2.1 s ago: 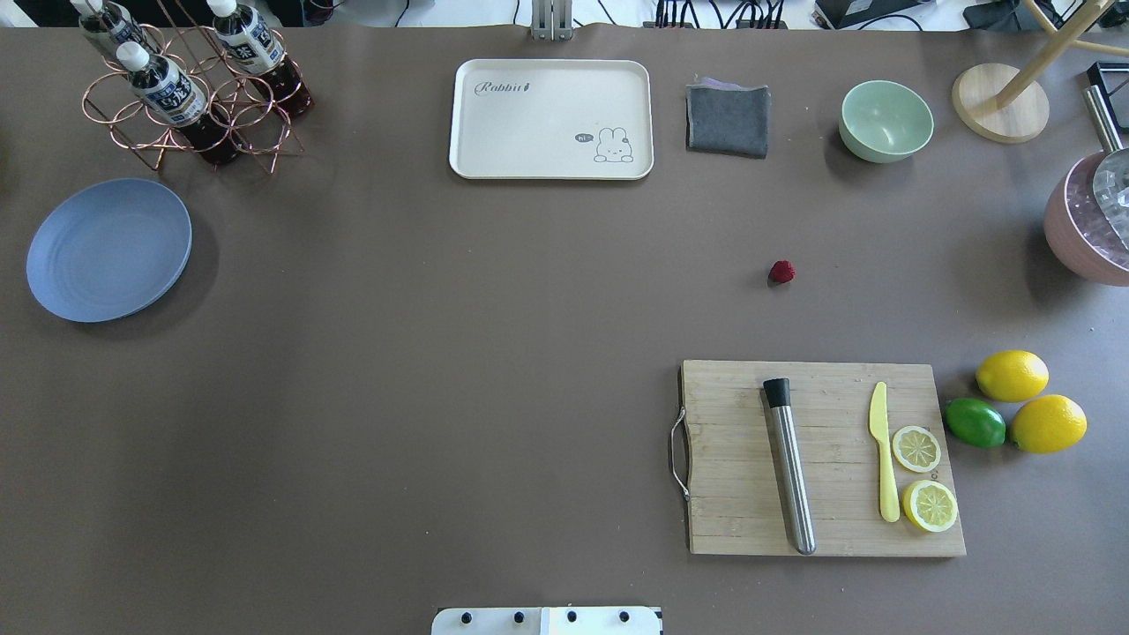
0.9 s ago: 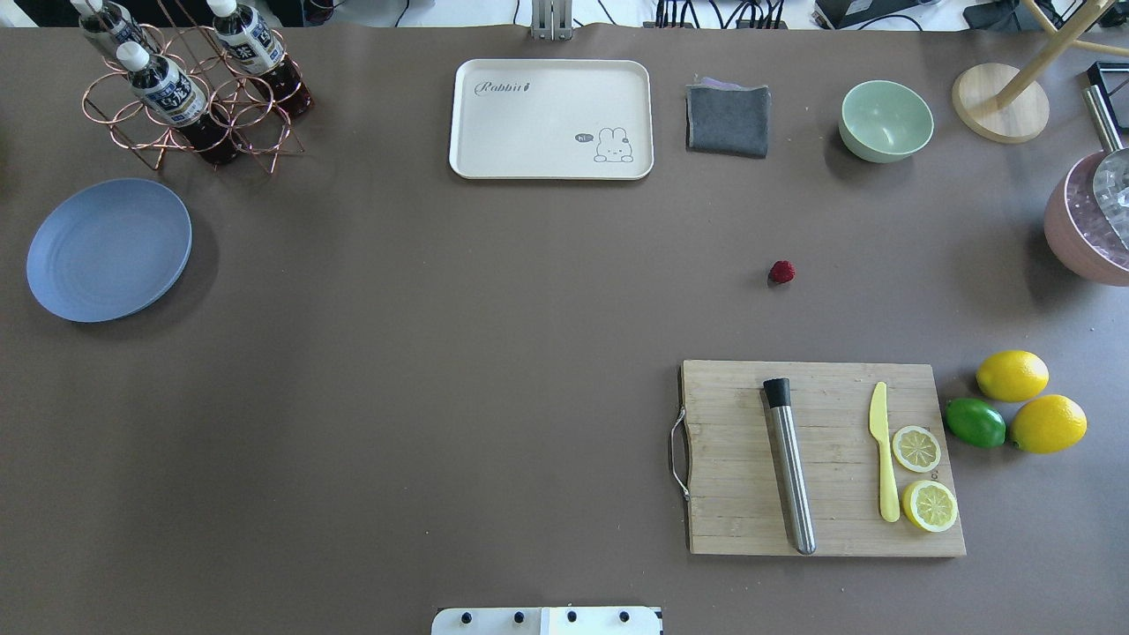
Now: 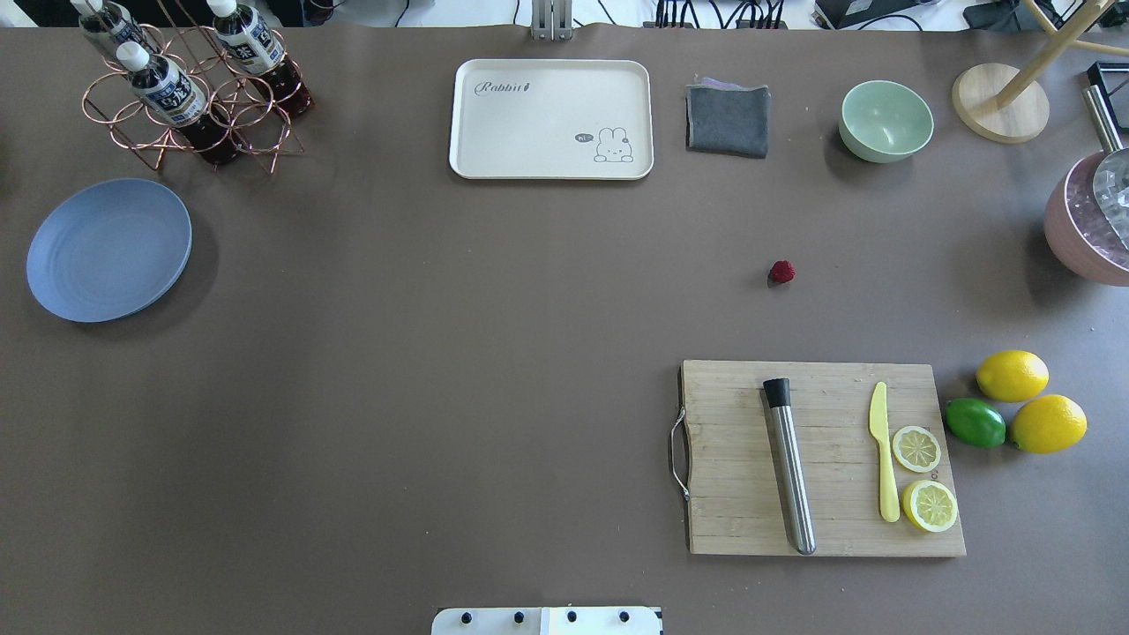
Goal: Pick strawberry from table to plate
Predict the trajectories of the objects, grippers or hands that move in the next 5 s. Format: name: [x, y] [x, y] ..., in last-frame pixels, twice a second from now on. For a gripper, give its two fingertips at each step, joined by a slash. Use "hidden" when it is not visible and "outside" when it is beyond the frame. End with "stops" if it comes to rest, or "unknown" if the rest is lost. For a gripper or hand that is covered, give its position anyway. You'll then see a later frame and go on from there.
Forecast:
robot's left gripper: outside outside outside outside outside outside/[3, 190] outside/[28, 229] [6, 225]/[59, 239] [18, 234]/[70, 247] [31, 243]/[64, 251] [56, 245]/[67, 248]
robot's right gripper: outside outside outside outside outside [1111, 184]/outside [1066, 178]/outside [1056, 176]/[1127, 181] stops

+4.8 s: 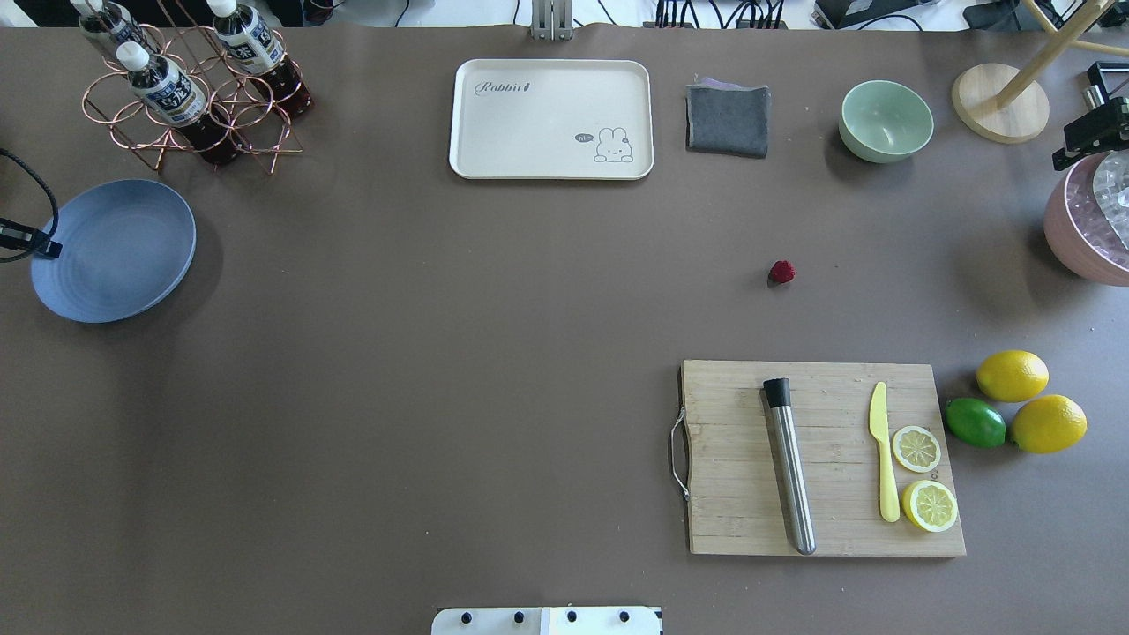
blue plate: [113, 250] [150, 246] [197, 205] [265, 222] [342, 264] [453, 294] [539, 318] [560, 326] stops
robot's left gripper: [43, 246]/[61, 250] [81, 229]/[84, 230] [124, 194]/[126, 194] [190, 209]/[193, 209] [257, 273]/[260, 272] [369, 307]/[371, 306] [458, 335]/[461, 334] [478, 342]/[481, 341] [441, 322]/[479, 307] [412, 307]/[467, 287] [399, 297]/[454, 279]
robot's right gripper: [1058, 170]/outside [1062, 175]/outside [1063, 174]/outside [1044, 171]/[1117, 175] [1015, 168]/[1086, 172] [953, 178]/[1020, 181] [888, 200]/[952, 206] [824, 219]/[887, 227] [782, 245]/[844, 250] [762, 265]/[823, 267] [754, 273]/[815, 275]

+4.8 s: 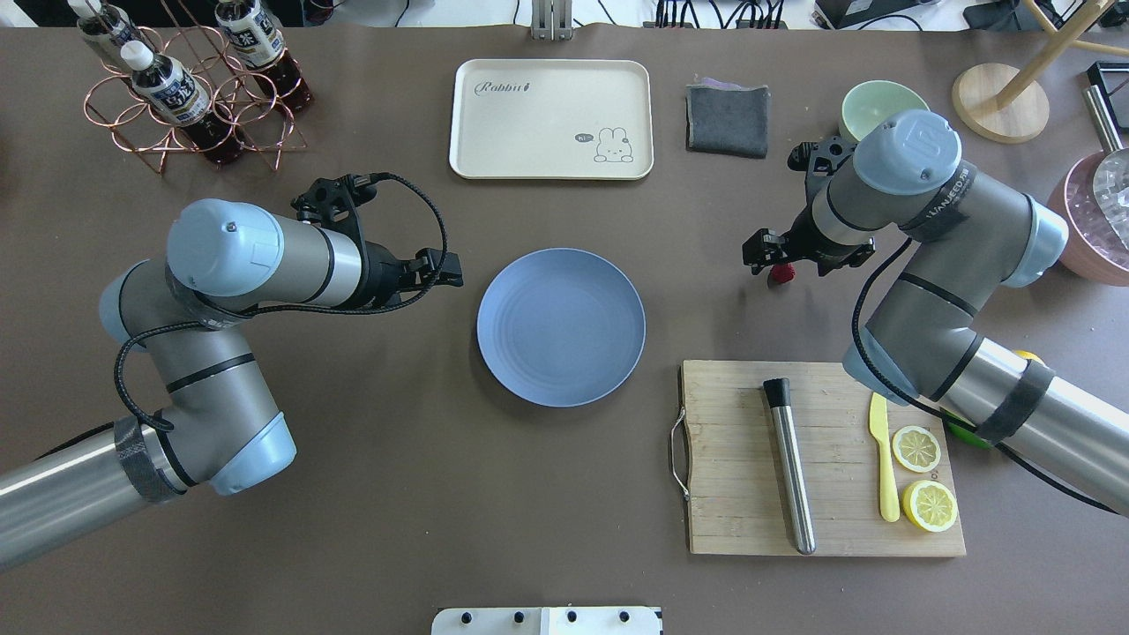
red strawberry: [781, 272] [781, 272] [773, 252] [731, 242] [669, 268] [642, 289] hidden hidden [561, 326] stops
robot's left gripper: [402, 299]/[457, 280] [397, 295]/[453, 277] [386, 280]/[442, 262] [311, 224]/[369, 217] [152, 182]/[214, 195] [60, 166]/[127, 183] [26, 169]/[95, 184] [3, 164]/[72, 182] [1, 166]/[69, 184] outside/[36, 192] outside
robot's right gripper: [755, 271]/[815, 273] [757, 274]/[815, 275] [765, 268]/[787, 268] [724, 233]/[746, 235] [636, 287]/[659, 288] [587, 319]/[611, 318] [568, 326]/[591, 325] [555, 330]/[577, 328] [531, 328]/[581, 326] [581, 269]/[650, 271] [825, 241]/[893, 229]

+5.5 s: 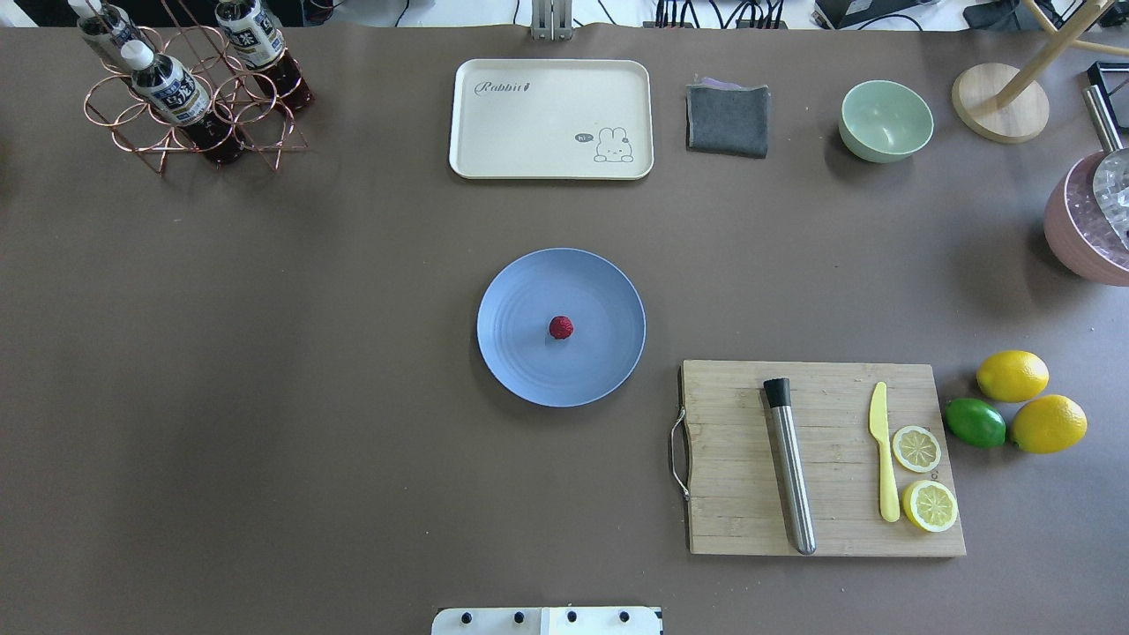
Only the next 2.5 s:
robot's right gripper: [1119, 244]/outside outside outside stops

